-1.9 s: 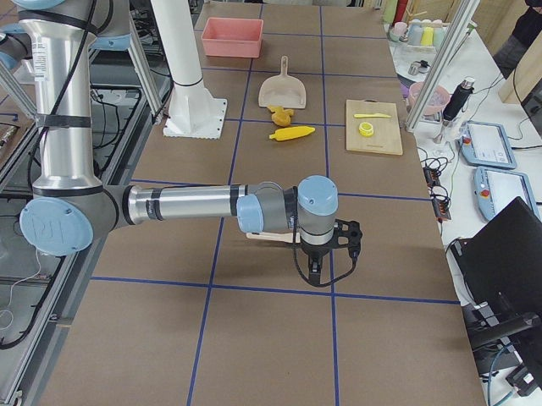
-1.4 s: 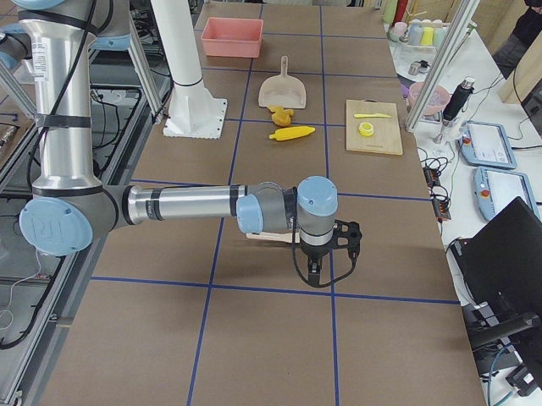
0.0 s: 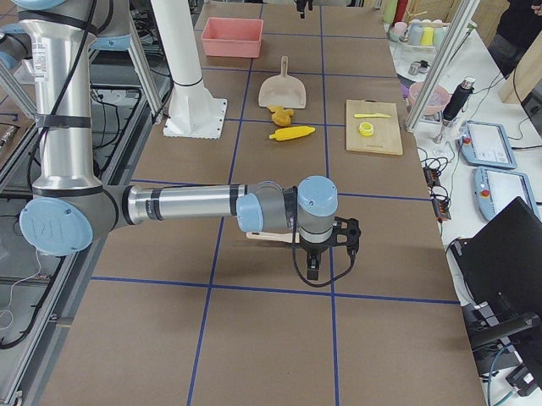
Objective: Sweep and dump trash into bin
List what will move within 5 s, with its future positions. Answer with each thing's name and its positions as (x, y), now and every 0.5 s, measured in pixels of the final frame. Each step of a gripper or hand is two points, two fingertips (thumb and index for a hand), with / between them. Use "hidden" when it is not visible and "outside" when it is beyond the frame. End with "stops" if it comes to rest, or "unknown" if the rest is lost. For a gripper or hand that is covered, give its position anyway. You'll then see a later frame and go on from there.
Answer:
robot's left gripper: (309, 12)/(302, 20) (304, 24)/(294, 30) (295, 33)/(281, 37) (301, 44)/(284, 48) (305, 45)/(288, 48) (302, 49)/(286, 51) (294, 58)/(278, 60) (294, 63)/(277, 64) (296, 67)/(280, 69) stops
robot's right gripper: (315, 245)/(313, 274) (299, 237)/(297, 266) (285, 216)/(282, 243) (267, 217)/(266, 242) (258, 228)/(258, 252) (254, 228)/(255, 251) (247, 231)/(248, 254) (251, 232)/(252, 256) (261, 235)/(265, 257) (268, 230)/(272, 253) (265, 230)/(269, 252)

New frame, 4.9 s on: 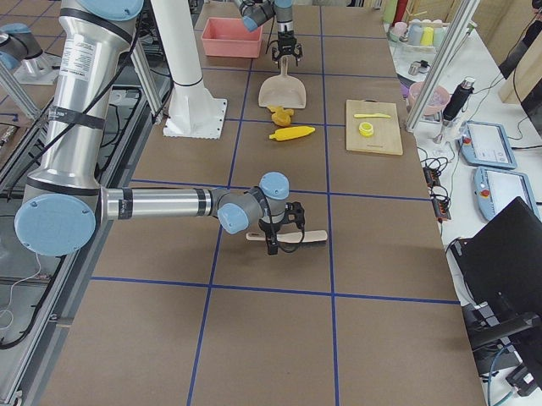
beige hand brush with black bristles: (293, 238) (293, 238) (296, 232) (305, 215) (314, 184) (314, 151) (297, 140) (283, 135) (274, 137) (277, 132) (280, 127)
robot's right gripper: (266, 230)/(270, 252) (263, 232)/(266, 249) (259, 235)/(260, 246) (262, 230)/(262, 236) (286, 178)/(287, 184) (284, 148)/(286, 153) (268, 135)/(268, 139) (249, 131)/(249, 135) (245, 136)/(246, 140) (251, 132)/(251, 136) (252, 126)/(252, 131)

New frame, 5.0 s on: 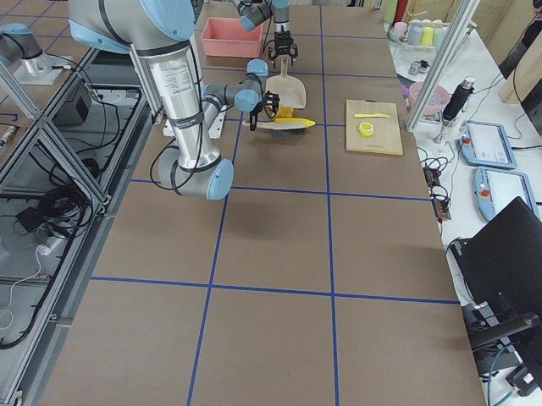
beige hand brush with black bristles: (280, 127) (281, 120) (282, 112) (281, 105) (280, 99) (278, 95) (276, 95) (274, 97) (274, 99) (284, 102) (286, 106)
yellow corn cob: (293, 124) (293, 117) (293, 111) (293, 104) (294, 98) stops
yellow-brown toy potato: (284, 114) (284, 108) (284, 102) (287, 95) (290, 89) stops
tan toy ginger root: (282, 108) (279, 102) (277, 96) (278, 91) (279, 88) stops
robot's right gripper: (252, 126)/(252, 130) (253, 119)/(253, 123) (254, 110)/(253, 115) (256, 103)/(255, 107) (254, 97)/(254, 101) (251, 91)/(251, 95) (250, 87)/(249, 91) (247, 90)/(246, 95) (247, 93)/(246, 98) (256, 99)/(256, 104) (258, 105)/(258, 110)

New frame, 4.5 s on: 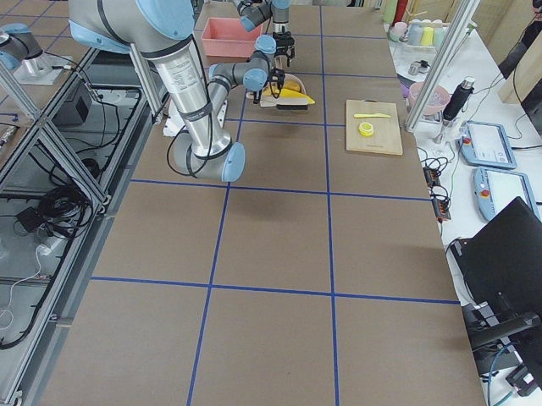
beige hand brush with black bristles: (284, 101) (286, 106) (288, 110) (291, 113) (293, 116) (295, 116) (296, 116) (296, 116) (296, 115) (297, 115) (302, 114)
person's hand: outside outside outside outside (494, 129)/(486, 121) (486, 130)/(479, 123) (474, 133)/(469, 125) (475, 134)/(470, 126) (480, 134)/(475, 126) (484, 134)/(480, 126) outside
robot's right gripper: (255, 99)/(255, 103) (258, 105)/(258, 110) (258, 111)/(258, 116) (258, 120)/(259, 124) (261, 121)/(261, 125) (266, 121)/(267, 125) (267, 121)/(268, 125) (266, 121)/(267, 125) (266, 121)/(267, 125) (267, 120)/(268, 124) (270, 120)/(271, 124)

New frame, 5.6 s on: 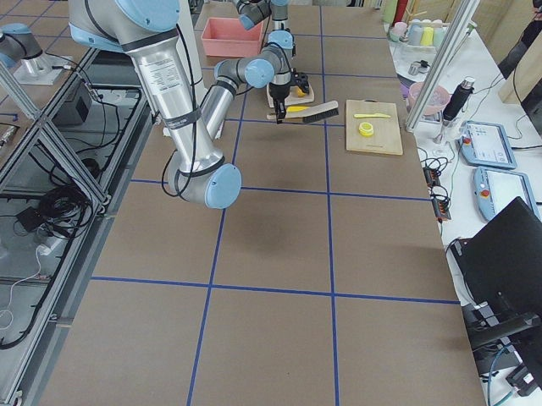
beige hand brush with black bristles: (308, 113) (300, 120) (293, 125) (292, 123) (292, 119) (293, 115) (291, 109) (286, 103) (283, 99) stops
yellow corn cob: (301, 111) (302, 111) (303, 111) (303, 111) (303, 111) (303, 111) (303, 107) (301, 101) (300, 97) stops
robot's right gripper: (277, 119)/(279, 124) (275, 123)/(276, 128) (262, 127)/(263, 132) (262, 124)/(263, 128) (264, 119)/(265, 123) (268, 114)/(269, 118) (263, 108)/(264, 112) (259, 102)/(260, 106) (256, 95)/(257, 99) (254, 87)/(255, 92) (253, 91)/(253, 96)

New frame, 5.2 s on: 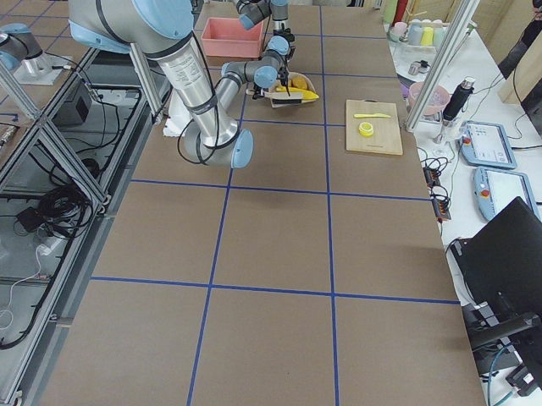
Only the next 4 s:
beige hand brush with black bristles: (279, 96) (282, 102) (286, 108) (298, 126) (310, 143) (314, 171) (308, 207) (302, 224) (297, 241)
beige dustpan: (291, 86) (293, 85) (294, 84) (295, 73) (295, 63) (295, 52) (293, 42) (289, 34) (285, 26)
yellow corn cob: (297, 93) (299, 93) (300, 92) (301, 80) (302, 67) (303, 55) (301, 44) (296, 35) (291, 27)
yellow-brown toy potato: (299, 84) (299, 83) (300, 81) (300, 69) (301, 58) (301, 46) (297, 36) (293, 28) (288, 20)
tan toy ginger root: (287, 85) (288, 84) (289, 83) (289, 72) (290, 61) (290, 51) (287, 41) (282, 32) (278, 23)
robot's left gripper: (282, 69)/(282, 69) (282, 68)/(282, 68) (283, 68)/(283, 68) (283, 65)/(282, 65) (280, 54)/(280, 54) (279, 40)/(279, 40) (274, 31)/(274, 31) (269, 25)/(269, 25) (264, 18)/(264, 18)
robot's right gripper: (253, 94)/(253, 98) (258, 100)/(259, 104) (257, 105)/(258, 110) (259, 113)/(260, 117) (279, 134)/(280, 139) (283, 173)/(283, 178) (269, 210)/(269, 216) (263, 229)/(263, 235) (261, 239)/(261, 246)

